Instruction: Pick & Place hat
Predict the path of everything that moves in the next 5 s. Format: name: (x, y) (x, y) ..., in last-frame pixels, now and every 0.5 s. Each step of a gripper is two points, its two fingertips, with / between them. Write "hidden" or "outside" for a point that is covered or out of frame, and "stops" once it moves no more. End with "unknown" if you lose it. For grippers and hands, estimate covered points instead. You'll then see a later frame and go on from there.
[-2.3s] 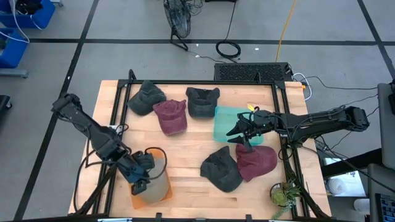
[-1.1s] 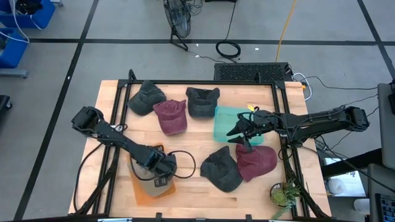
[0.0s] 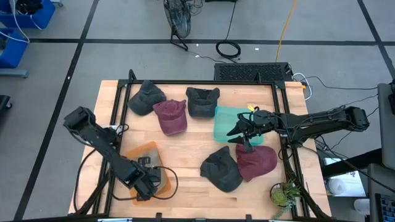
dark grey cap: (222, 169) (222, 169) (222, 169) (222, 169) (222, 169) (216, 169) (205, 169) (198, 165) (197, 162) (197, 159) (197, 154)
robot's left gripper: (151, 178)/(150, 183) (150, 171)/(149, 177) (156, 160)/(156, 165) (191, 157)/(191, 164) (191, 160)/(192, 166) (186, 163)/(186, 169) (187, 165)/(188, 171) (192, 162)/(193, 170) (197, 156)/(198, 166) (200, 156)/(201, 163) (201, 156)/(201, 157)
robot's right gripper: (227, 141)/(226, 136) (227, 141)/(226, 136) (228, 145)/(227, 140) (230, 165)/(227, 160) (227, 172)/(224, 167) (224, 170)/(223, 169) (208, 167)/(208, 167) (201, 162)/(200, 162) (211, 164)/(208, 157) (225, 155)/(224, 148) (230, 149)/(229, 142)

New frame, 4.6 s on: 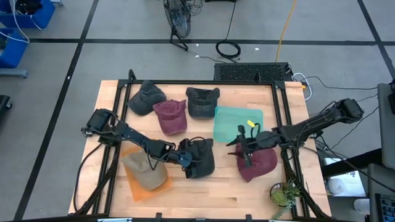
dark grey cap: (197, 158) (197, 153) (165, 162) (159, 164) (153, 166) (147, 168) stops
robot's left gripper: (200, 156)/(201, 162) (200, 154)/(200, 155) (169, 163)/(169, 164) (151, 173)/(152, 174) (148, 172)/(149, 172) (151, 169)/(152, 171) (148, 169)/(150, 175) (141, 162)/(143, 167) (139, 160)/(142, 165) (131, 175)/(133, 181) (124, 168)/(126, 173)
robot's right gripper: (227, 153)/(225, 146) (231, 148)/(230, 142) (232, 148)/(231, 142) (232, 148)/(231, 142) (232, 148)/(231, 142) (232, 148)/(231, 142) (232, 148)/(231, 142) (229, 151)/(228, 145) (220, 157)/(219, 150) (202, 162)/(201, 155) (205, 160)/(204, 153)

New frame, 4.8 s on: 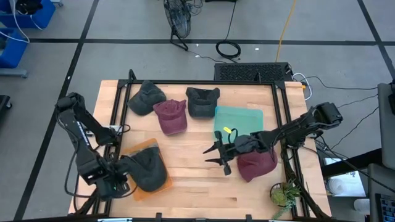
robot's left gripper: (124, 173)/(126, 178) (127, 167)/(129, 172) (121, 173)/(123, 178) (128, 161)/(130, 166) (130, 164)/(133, 168) (127, 167)/(129, 172) (140, 149)/(143, 154) (144, 151)/(146, 156) (146, 151)/(148, 155) (153, 172)/(154, 177) (145, 179)/(145, 185)

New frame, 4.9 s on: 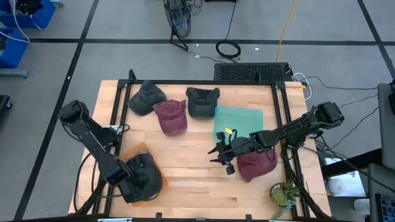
robot's left gripper: (144, 180)/(144, 186) (148, 171)/(148, 176) (146, 168)/(146, 174) (169, 133)/(170, 139) (190, 107)/(192, 111) (199, 96)/(201, 100) (202, 89)/(203, 93) (199, 94)/(200, 101) (199, 97)/(201, 105) (201, 102)/(201, 106) (198, 102)/(198, 102)
robot's right gripper: (209, 160)/(207, 154) (209, 160)/(207, 154) (208, 158)/(207, 152) (217, 146)/(217, 139) (231, 135)/(232, 129) (231, 119)/(233, 114) (232, 101)/(235, 96) (235, 92)/(239, 88) (233, 96)/(237, 92) (231, 103)/(234, 99) (230, 108)/(233, 103)

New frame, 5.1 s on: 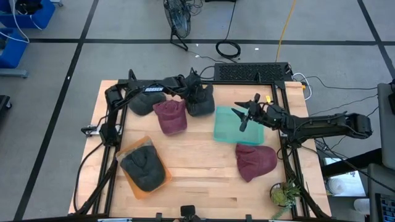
dark grey cap: (199, 101) (184, 109) (168, 118) (159, 133) (154, 152) (150, 167) (148, 167) stops
robot's left gripper: (198, 101)/(198, 101) (194, 93)/(194, 93) (169, 109)/(169, 110) (155, 135)/(155, 136) (148, 155)/(149, 156) (146, 170)/(146, 171) (141, 171)/(141, 171) (145, 173)/(146, 173) (146, 174)/(149, 178) (146, 172)/(149, 178) (144, 169)/(146, 173)
robot's right gripper: (231, 107)/(233, 103) (232, 107)/(234, 102) (232, 107)/(234, 102) (232, 108)/(234, 103) (230, 115)/(232, 110) (229, 124)/(230, 119) (229, 122)/(230, 117) stops

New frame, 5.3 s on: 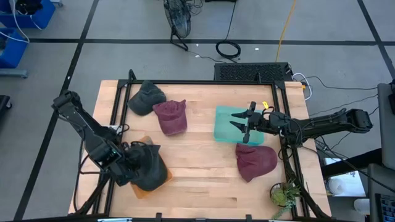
beige cap: (143, 166) (143, 166) (143, 166) (143, 166) (143, 166) (143, 164) (142, 161) stops
robot's left gripper: (141, 164)/(142, 166) (141, 159)/(141, 160) (143, 160)/(143, 161) (144, 157)/(144, 158) (163, 179)/(162, 179) (153, 177)/(153, 179) (155, 170)/(153, 175) (159, 173)/(157, 179) (165, 143)/(165, 149) (182, 126)/(183, 132) (169, 112)/(171, 117)

